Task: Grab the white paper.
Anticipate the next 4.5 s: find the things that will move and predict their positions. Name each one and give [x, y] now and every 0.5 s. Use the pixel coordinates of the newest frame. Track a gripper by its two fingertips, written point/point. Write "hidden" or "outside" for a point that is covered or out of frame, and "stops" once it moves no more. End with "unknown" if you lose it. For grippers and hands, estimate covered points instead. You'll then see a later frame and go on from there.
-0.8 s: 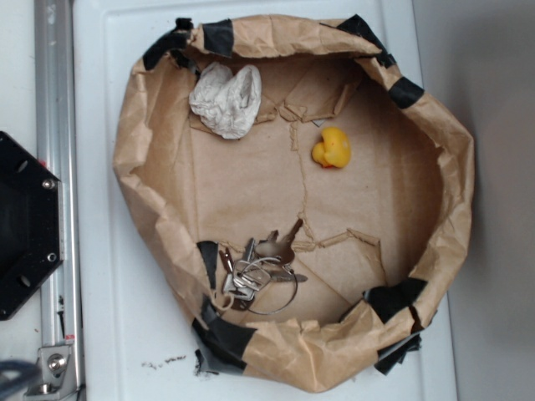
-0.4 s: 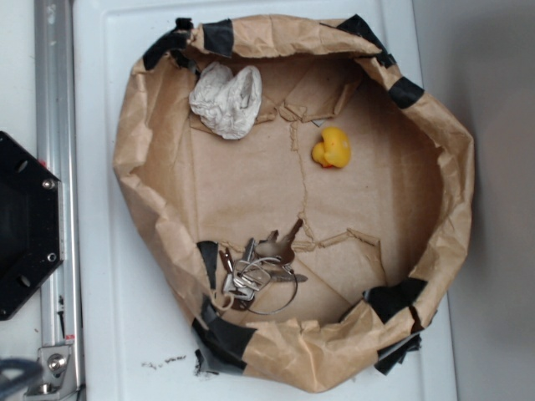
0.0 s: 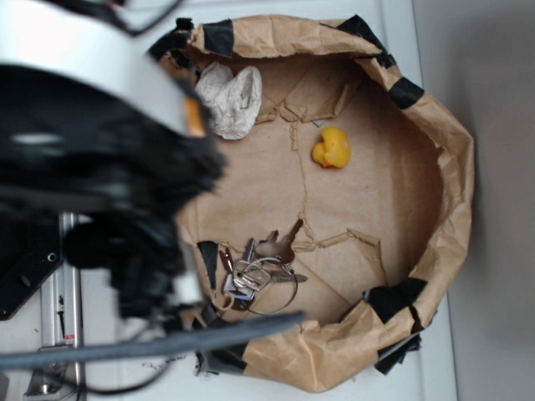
robot's right gripper: [144, 153]/[159, 270] [274, 183]/[277, 274] [270, 161]/[231, 232] [280, 121]/[228, 178] [274, 92]/[229, 154] [274, 93]/[229, 154] [254, 70]/[209, 130] [264, 77]/[221, 128] [261, 109]/[231, 149] [342, 191]/[308, 244]

